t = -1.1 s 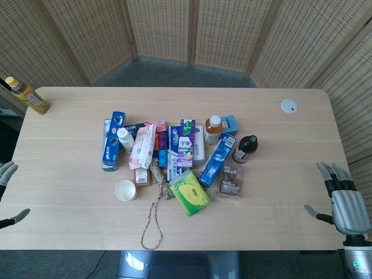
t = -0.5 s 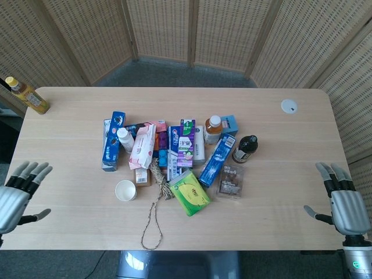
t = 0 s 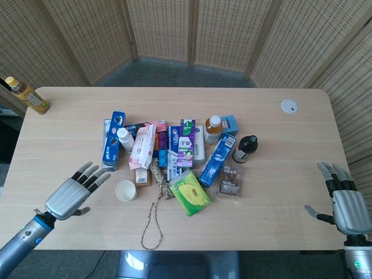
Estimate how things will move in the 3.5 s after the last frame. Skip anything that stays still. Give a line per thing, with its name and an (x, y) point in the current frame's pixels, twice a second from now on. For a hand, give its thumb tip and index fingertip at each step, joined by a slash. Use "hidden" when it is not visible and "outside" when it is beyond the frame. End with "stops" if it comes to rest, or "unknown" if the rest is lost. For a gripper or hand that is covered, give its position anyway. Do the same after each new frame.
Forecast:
left robot hand: (90, 209)/(110, 174) (115, 209)/(137, 178) (121, 209)/(142, 178) (125, 207)/(145, 179) (126, 206)/(142, 183) (127, 205)/(138, 188) (127, 205)/(137, 188) (130, 202)/(139, 183)

